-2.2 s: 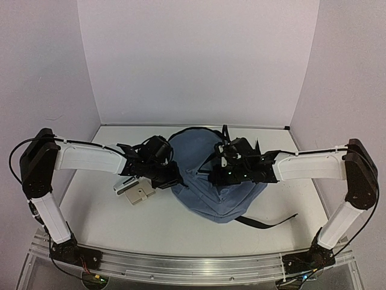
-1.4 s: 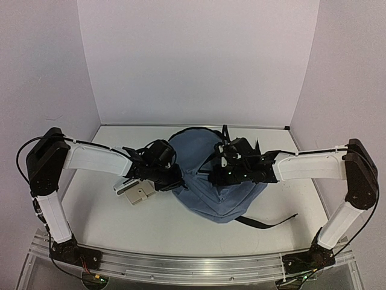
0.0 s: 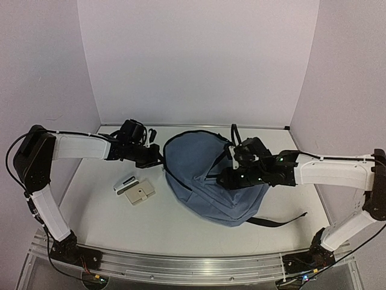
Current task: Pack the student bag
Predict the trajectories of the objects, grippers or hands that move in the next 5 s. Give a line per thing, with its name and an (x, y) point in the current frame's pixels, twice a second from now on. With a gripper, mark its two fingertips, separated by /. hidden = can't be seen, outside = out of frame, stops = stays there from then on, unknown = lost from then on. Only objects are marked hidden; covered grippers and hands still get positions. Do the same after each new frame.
blue backpack: (213, 178) (218, 181) (218, 181) (216, 182) (218, 185) (214, 184) (214, 184) (213, 184) (212, 182) (212, 182) (214, 184)
robot's left gripper: (165, 161)/(165, 161) (173, 172)/(173, 172) (163, 172)/(163, 172) (159, 169)/(159, 169) (167, 168)/(167, 168) (150, 172)/(150, 172) (149, 172)/(149, 172) (149, 172)/(149, 172) (150, 162)/(150, 162) (156, 162)/(156, 162) (155, 170)/(155, 170)
robot's right gripper: (214, 188)/(220, 187) (178, 188)/(192, 181) (174, 193)/(183, 187) (181, 194)/(181, 194) (191, 198)/(191, 198) (168, 200)/(186, 190) (155, 201)/(168, 191) (162, 193)/(162, 193) (174, 210)/(174, 210) (160, 203)/(173, 194) (155, 202)/(168, 191)

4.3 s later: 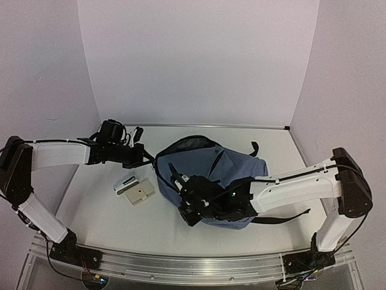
blue backpack: (212, 181) (213, 183) (215, 185) (216, 187) (217, 188) stops
robot's left gripper: (153, 160)/(153, 160) (156, 167)/(156, 167) (153, 172)/(153, 172) (156, 169)/(156, 169) (159, 170)/(159, 170) (158, 174)/(158, 174) (156, 172)/(156, 172) (151, 173)/(151, 173) (156, 177)/(156, 177) (152, 172)/(152, 172) (142, 160)/(150, 158)
robot's right gripper: (179, 216)/(183, 213) (151, 199)/(166, 188) (164, 195)/(164, 195) (171, 205)/(171, 205) (167, 221)/(175, 214) (160, 202)/(173, 194) (154, 197)/(163, 192) (159, 198)/(159, 198) (163, 205)/(163, 205) (164, 200)/(180, 192) (162, 179)/(178, 170)

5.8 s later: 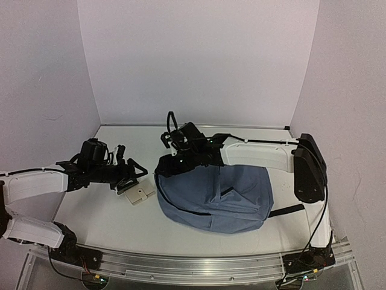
robot's left gripper: (136, 180)/(146, 172) (149, 181)/(155, 174) (157, 182)/(159, 180) (158, 181)/(158, 181) (156, 183)/(156, 182) (156, 181)/(156, 181) (157, 176)/(157, 176) (156, 173)/(156, 173) (153, 178)/(153, 178) (147, 187)/(157, 185) (155, 151)/(171, 151)
robot's right gripper: (154, 178)/(164, 175) (153, 174)/(161, 175) (153, 174)/(162, 175) (153, 177)/(157, 178) (157, 175)/(157, 175) (158, 169)/(158, 169) (161, 163)/(161, 163) (163, 157)/(163, 157) (158, 157)/(162, 157) (189, 144)/(210, 145) (234, 168)/(255, 172)

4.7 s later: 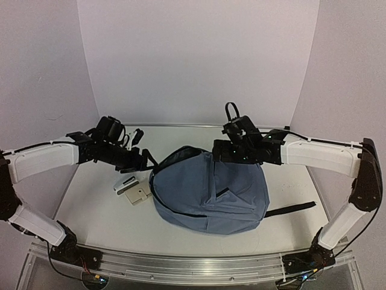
blue backpack: (210, 190) (210, 190) (208, 189) (208, 186) (209, 180) stops
robot's left gripper: (142, 169)/(157, 167) (160, 156)/(175, 157) (170, 159)/(171, 159) (164, 177)/(164, 177) (157, 190)/(165, 187) (157, 182)/(163, 181) (160, 185)/(160, 185) (160, 185)/(160, 185) (157, 183)/(161, 182) (162, 159)/(171, 154) (168, 172)/(175, 167)
robot's right gripper: (209, 157)/(233, 159) (236, 174)/(253, 178) (242, 179)/(246, 180) (229, 157)/(229, 157) (212, 137)/(230, 137) (177, 161)/(200, 156) (166, 194)/(188, 186) (181, 187)/(184, 186) (187, 181)/(187, 181) (185, 180)/(185, 180) (184, 181)/(184, 181)

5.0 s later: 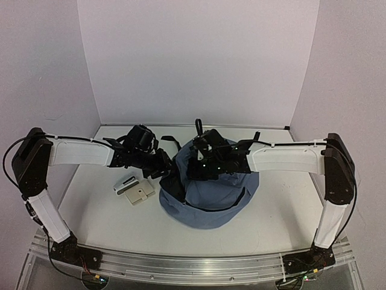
robot's left gripper: (168, 172)/(175, 167) (171, 168)/(176, 164) (174, 165)/(176, 163) (175, 164)/(175, 164) (170, 164)/(170, 164) (169, 167)/(169, 167) (165, 167)/(165, 167) (166, 169)/(166, 169) (162, 174)/(162, 174) (166, 174)/(167, 174) (152, 168)/(159, 161)
robot's right gripper: (184, 181)/(184, 181) (184, 181)/(184, 181) (184, 181)/(184, 181) (183, 181)/(184, 181) (176, 149)/(197, 148) (181, 163)/(189, 159) (185, 156)/(185, 156) (184, 154)/(184, 154) (179, 155)/(189, 154) (171, 160)/(187, 161) (173, 166)/(189, 167)

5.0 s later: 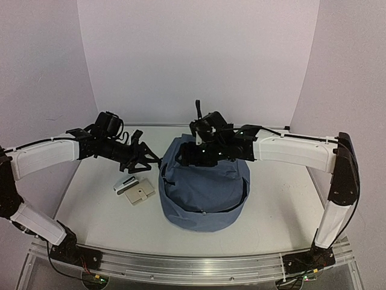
blue backpack: (204, 183) (204, 183) (204, 183) (205, 183) (205, 183) (205, 181) (205, 176) (208, 168) (210, 165) stops
robot's left gripper: (152, 168)/(159, 161) (152, 170)/(162, 162) (156, 173)/(165, 166) (159, 174)/(165, 169) (161, 177)/(169, 172) (168, 175)/(168, 175) (168, 166)/(168, 166) (176, 149)/(176, 149) (164, 149)/(174, 143) (168, 174)/(181, 166) (174, 172)/(177, 170)
robot's right gripper: (173, 166)/(189, 167) (164, 184)/(173, 181) (167, 191)/(173, 187) (165, 194)/(169, 190) (166, 192)/(166, 192) (167, 193)/(167, 193) (172, 200)/(172, 200) (183, 198)/(183, 198) (187, 191)/(187, 191) (179, 190)/(179, 190) (180, 191)/(180, 191)

